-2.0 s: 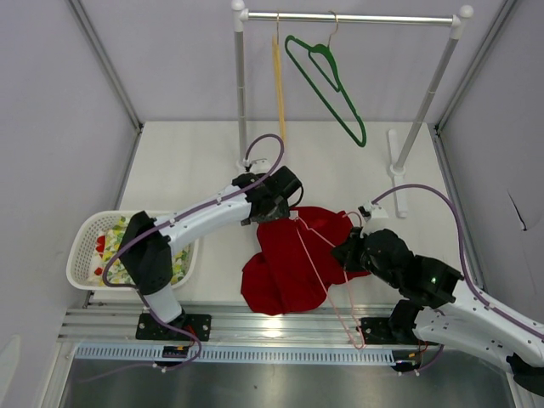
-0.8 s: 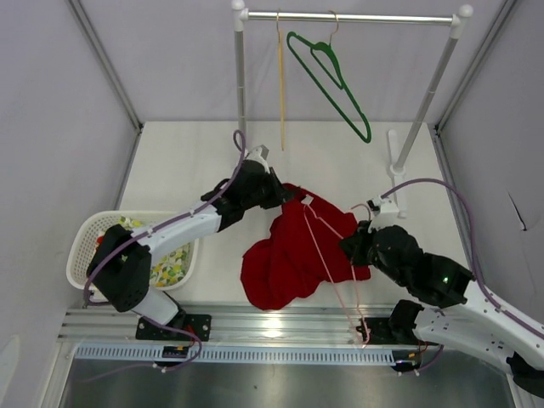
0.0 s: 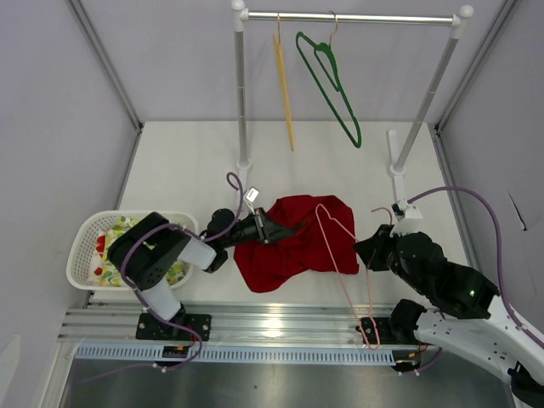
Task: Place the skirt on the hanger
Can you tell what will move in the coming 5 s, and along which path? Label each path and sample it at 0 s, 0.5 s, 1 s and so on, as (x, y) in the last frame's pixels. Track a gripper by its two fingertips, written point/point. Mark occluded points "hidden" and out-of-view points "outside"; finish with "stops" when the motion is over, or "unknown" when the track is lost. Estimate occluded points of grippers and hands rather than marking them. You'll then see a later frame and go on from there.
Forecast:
pink wire hanger: (350, 270) (343, 290) (342, 295) (342, 289) (341, 289) (340, 286) (337, 285) (335, 283) (333, 279) (330, 275) (328, 270)
robot's right gripper: (355, 244)/(356, 244) (346, 263)/(347, 263) (347, 267)/(347, 267) (353, 262)/(354, 262) (352, 262)/(353, 262) (351, 261)/(351, 261) (351, 260)/(351, 260) (350, 260)/(350, 260) (347, 257)/(347, 258) (344, 257)/(344, 257) (339, 252)/(339, 252)

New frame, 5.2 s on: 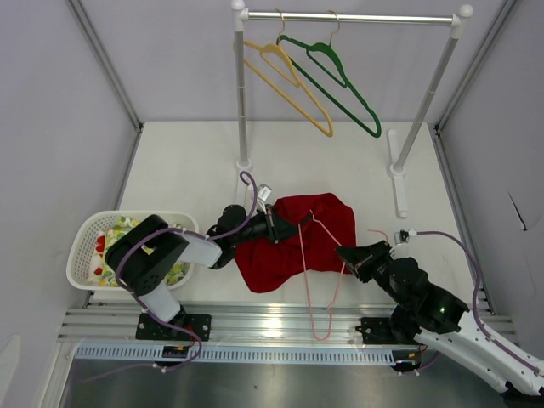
red skirt: (296, 241) (296, 240) (296, 240) (296, 238) (290, 243) (276, 252) (270, 256) stops
pink wire hanger: (327, 268) (329, 257) (331, 246) (323, 238) (307, 242) (299, 241) (298, 243) (298, 248) (298, 242) (299, 235) (298, 234)
robot's left gripper: (301, 229)/(301, 229) (305, 231)/(306, 231) (305, 220)/(313, 224) (279, 182)/(294, 190) (273, 183)/(286, 202) (289, 213)/(294, 231) (296, 225)/(298, 234) (297, 224)/(299, 233) (297, 222)/(299, 231) (297, 221)/(299, 230) (302, 214)/(305, 229)
robot's right gripper: (336, 249)/(336, 249) (338, 242)/(339, 242) (340, 225)/(340, 225) (324, 218)/(325, 217) (301, 220)/(301, 220) (298, 222)/(298, 222) (297, 225)/(297, 224) (299, 225)/(304, 213) (307, 204)/(312, 198) (308, 197)/(308, 197) (306, 195)/(306, 195)

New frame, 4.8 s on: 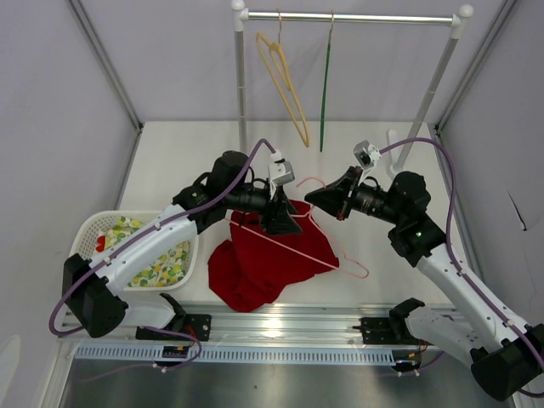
red skirt: (270, 256) (270, 256) (270, 256) (270, 256) (270, 256) (270, 256) (270, 256) (270, 256) (272, 252) (285, 228) (291, 226)
pink wire hanger: (298, 234) (298, 235) (298, 235) (297, 234) (294, 231) (286, 226) (282, 228) (280, 229) (280, 224) (277, 198) (268, 200)
robot's left gripper: (299, 217)/(302, 230) (306, 209)/(308, 225) (317, 205)/(318, 218) (317, 215)/(318, 217) (316, 217)/(316, 217) (305, 211)/(305, 211) (302, 215)/(302, 215) (301, 216)/(301, 216) (300, 210)/(300, 210) (284, 156)/(284, 156) (273, 190)/(273, 190)
robot's right gripper: (307, 195)/(307, 195) (304, 196)/(304, 195) (304, 196)/(304, 196) (304, 194)/(304, 194) (304, 196)/(310, 190) (336, 195)/(352, 197) (308, 200)/(321, 205) (300, 205)/(311, 209) (315, 202)/(315, 202) (343, 157)/(343, 157) (347, 214)/(347, 214)

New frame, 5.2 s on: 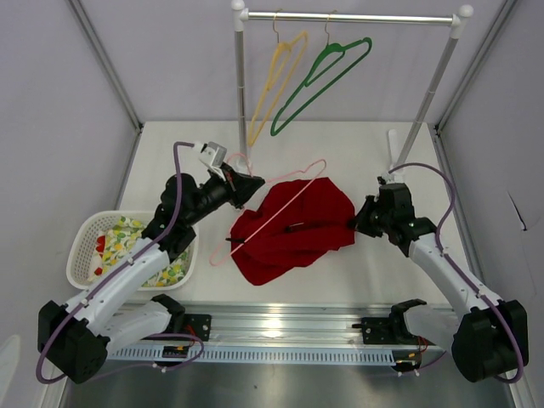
pink wire hanger: (264, 205) (269, 219) (271, 239) (274, 242) (277, 242) (280, 238) (283, 229) (280, 231) stops
robot's left gripper: (263, 179)/(263, 179) (274, 197)/(274, 197) (280, 222)/(280, 222) (283, 224)/(283, 224) (287, 223)/(287, 223) (288, 219)/(288, 219) (287, 206)/(287, 206) (283, 210)/(283, 210) stops
robot's right gripper: (351, 224)/(351, 224) (344, 230)/(348, 232) (335, 243)/(347, 246) (332, 258)/(341, 259) (329, 268)/(348, 269) (340, 255)/(346, 256) (337, 235)/(337, 235) (343, 214)/(343, 214) (341, 206)/(341, 206) (342, 202)/(342, 202) (343, 201)/(343, 201)

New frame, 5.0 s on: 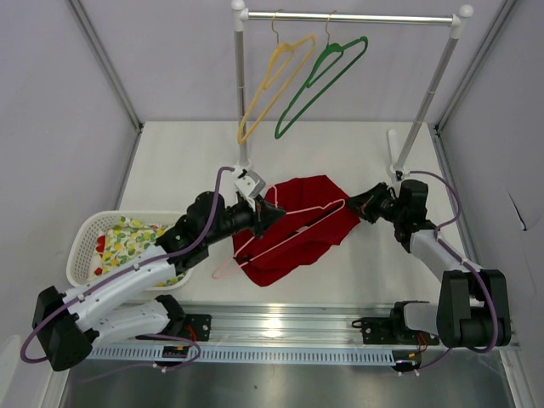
pink wire hanger: (278, 230) (275, 237) (285, 250) (288, 253) (291, 253) (292, 254) (291, 254) (290, 255) (290, 255) (290, 252) (288, 247)
robot's left gripper: (285, 212)/(285, 212) (285, 216)/(285, 216) (295, 234)/(295, 234) (301, 238)/(301, 238) (302, 236)/(302, 236) (305, 238)/(305, 238) (307, 240)/(307, 240) (307, 242)/(307, 242) (308, 244)/(308, 244) (309, 241)/(309, 241) (307, 235)/(307, 235)
robot's right gripper: (343, 201)/(343, 201) (342, 210)/(342, 210) (346, 232)/(354, 238) (334, 239)/(337, 240) (345, 253)/(348, 255) (351, 250)/(357, 254) (344, 242)/(350, 245) (336, 240)/(345, 244) (339, 241)/(342, 243) (345, 234)/(345, 234) (352, 232)/(352, 232)

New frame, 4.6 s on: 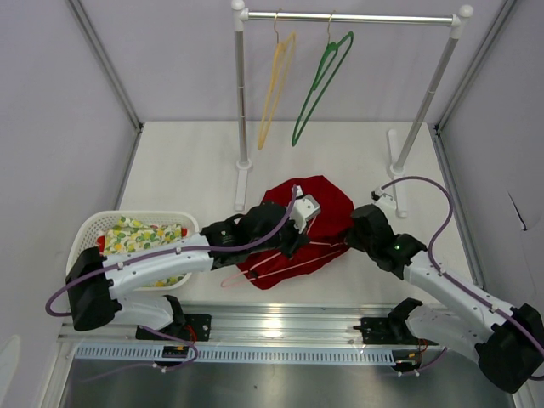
pink wire hanger: (290, 252) (288, 246) (286, 245) (286, 246) (287, 247) (288, 249) (291, 248) (298, 247) (300, 249) (301, 253) (300, 254)
robot's left gripper: (309, 240)/(309, 240) (306, 231)/(306, 231) (303, 232)/(303, 232) (301, 230)/(301, 230) (299, 233)/(299, 233) (299, 235)/(299, 235) (300, 232)/(300, 232) (308, 231)/(308, 231) (311, 233)/(311, 233) stops
robot's right gripper: (349, 233)/(349, 233) (353, 232)/(353, 232) (352, 233)/(352, 233) (354, 235)/(354, 235) (353, 236)/(353, 236) (354, 236)/(354, 236) (357, 235)/(357, 235) (359, 236)/(359, 236) (362, 239)/(364, 240) (364, 240)/(370, 243) (365, 237)/(370, 240)

